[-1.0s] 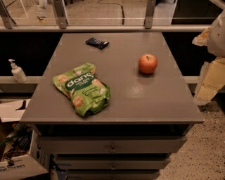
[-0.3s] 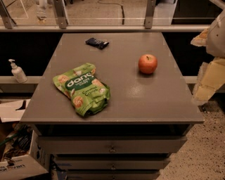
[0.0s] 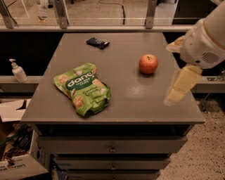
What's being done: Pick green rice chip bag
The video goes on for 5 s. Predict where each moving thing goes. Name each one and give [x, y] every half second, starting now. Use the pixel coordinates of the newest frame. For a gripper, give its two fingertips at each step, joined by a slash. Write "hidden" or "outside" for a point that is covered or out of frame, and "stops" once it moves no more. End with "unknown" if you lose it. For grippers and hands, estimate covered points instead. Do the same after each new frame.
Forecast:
green rice chip bag: [83, 89] [83, 89] [83, 89] [83, 89] [83, 89] [83, 89] [83, 89] [83, 87] [84, 85] [83, 83] [83, 77]
robot gripper: [167, 49]/[168, 103] [155, 47]/[156, 101] [153, 47]/[153, 101] [132, 55]/[133, 108] [116, 62]/[116, 112] [102, 68]/[102, 113] [88, 75]/[88, 115] [87, 79]/[87, 112] [86, 83]/[85, 110] [86, 81]/[85, 107] [84, 74]/[82, 99]

